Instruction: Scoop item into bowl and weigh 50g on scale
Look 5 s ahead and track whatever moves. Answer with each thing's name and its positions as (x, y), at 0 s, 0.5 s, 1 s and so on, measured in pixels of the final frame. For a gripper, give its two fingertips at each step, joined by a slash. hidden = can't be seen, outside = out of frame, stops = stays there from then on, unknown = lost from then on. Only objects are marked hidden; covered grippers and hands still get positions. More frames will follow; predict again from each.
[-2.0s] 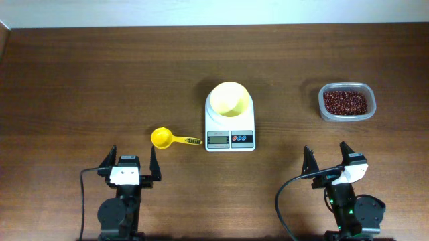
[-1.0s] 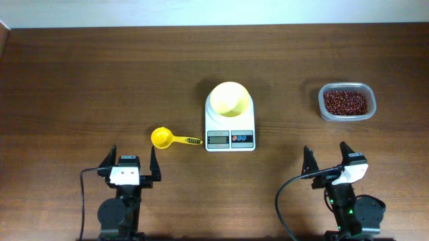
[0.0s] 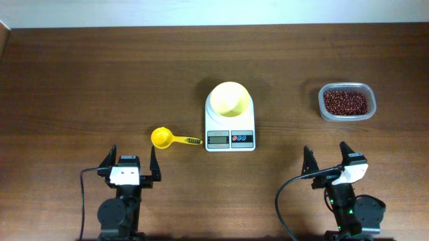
robot's left gripper: (116, 146)/(153, 147) (112, 142)/(150, 142) (107, 132)/(147, 133) (115, 110)/(152, 113) (126, 110)/(161, 113) (149, 113)/(177, 118) (145, 134)/(164, 120) (148, 154)/(159, 139) (153, 152)/(163, 139) (154, 150)/(161, 141) (149, 148)/(149, 148)

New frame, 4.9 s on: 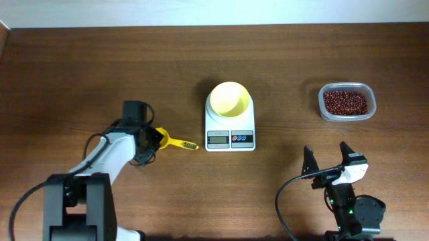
yellow measuring scoop: (170, 140) (161, 118) (153, 96) (140, 74) (151, 77) (161, 83) (160, 84) (159, 85) (166, 87) (185, 97) (201, 108)
robot's left gripper: (155, 147)/(155, 147) (157, 141)/(157, 141) (147, 104)/(147, 104) (119, 64)/(119, 64) (147, 88)/(147, 88) (147, 89)/(147, 89) (143, 89)/(143, 89) (141, 89)/(141, 89) (149, 94)/(149, 94) (171, 101)/(171, 101) (189, 111)/(189, 111)
robot's right gripper: (307, 147)/(341, 143) (307, 147)/(341, 143) (307, 147)/(341, 143) (307, 147)/(341, 143) (307, 147)/(341, 143) (313, 144)/(349, 142) (296, 150)/(328, 138) (298, 133)/(323, 124) (285, 116)/(296, 120) (244, 116)/(254, 110) (226, 129)/(234, 121)

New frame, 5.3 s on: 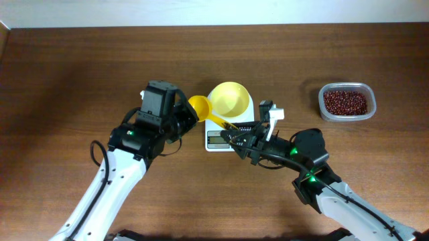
yellow measuring scoop: (209, 114) (215, 117) (219, 120) stops
robot's left gripper: (195, 114)/(195, 114) (200, 117)/(200, 117) (205, 120)/(205, 120) (206, 121)/(206, 121) (207, 119)/(207, 119) (207, 119)/(207, 119) (207, 119)/(207, 119) (207, 119)/(207, 119) (207, 120)/(207, 120) (207, 120)/(207, 120) (200, 123)/(219, 111)
robot's right gripper: (223, 132)/(228, 126) (223, 131)/(228, 126) (225, 130)/(228, 127) (226, 128)/(228, 126) (226, 128)/(229, 126) (227, 129)/(228, 128) (228, 128)/(228, 128) stops

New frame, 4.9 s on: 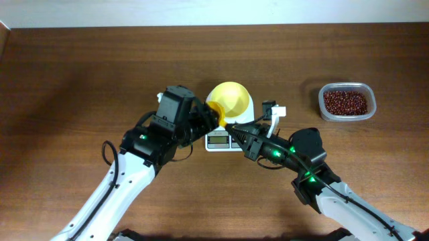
yellow measuring scoop: (221, 119) (219, 117) (214, 132) (232, 120) (248, 107) (259, 100) (268, 93) (277, 84) (286, 73) (292, 71) (294, 70)
robot's left gripper: (199, 126)/(217, 115) (175, 103)/(197, 92) (151, 97)/(171, 83) (148, 98)/(174, 82) (148, 105)/(175, 88) (148, 104)/(181, 97) (170, 119)/(177, 119) (214, 120)/(214, 120) (236, 134)/(236, 134) stops
robot's right gripper: (228, 126)/(228, 126) (228, 124)/(228, 124) (226, 139)/(226, 139) (244, 125)/(244, 125) (255, 116)/(255, 116) (268, 108)/(268, 108) (277, 103)/(277, 102) (286, 90)/(286, 90) (292, 85)/(292, 85) (297, 82)/(298, 82) (298, 81)/(298, 81)

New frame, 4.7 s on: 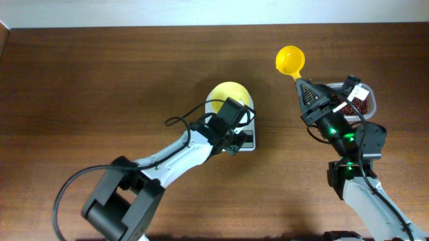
yellow measuring scoop: (294, 70) (294, 70) (294, 72) (294, 72) (294, 72) (294, 72) (292, 75) (291, 78) (291, 80) stops
robot's left gripper: (236, 134)/(236, 134) (236, 135)/(236, 135) (236, 135)/(236, 135) (236, 136)/(236, 136) (238, 137)/(238, 137) (237, 136)/(237, 136) (235, 139)/(235, 139) (213, 93)/(219, 96) (127, 57)/(165, 61) (132, 74)/(169, 85) (142, 97)/(177, 121)
robot's right gripper: (298, 81)/(298, 81) (298, 81)/(298, 81) (298, 81)/(298, 81) (297, 82)/(298, 82) (297, 83)/(298, 82) (297, 83)/(298, 82) (297, 83)/(297, 83) (297, 83)/(297, 83) (294, 90)/(294, 90) stops

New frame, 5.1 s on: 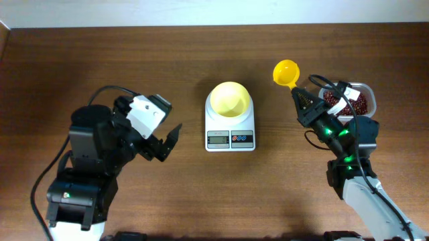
yellow measuring scoop: (291, 82) (285, 86) (281, 89) (278, 90) (278, 90) (278, 90) (278, 90) (278, 92) (291, 94) (343, 83) hidden
robot's left gripper: (147, 99)/(180, 125) (153, 97)/(184, 124) (154, 96)/(184, 123) (158, 97)/(187, 125) stops
robot's right gripper: (295, 90)/(295, 90) (292, 92)/(292, 92) (284, 97)/(285, 97) (284, 97)/(284, 97) (284, 97)/(284, 97) (284, 97)/(284, 97) (284, 97)/(284, 97) (283, 99)/(283, 99) (297, 99)/(297, 99) (344, 91)/(344, 91) (353, 105)/(353, 105)

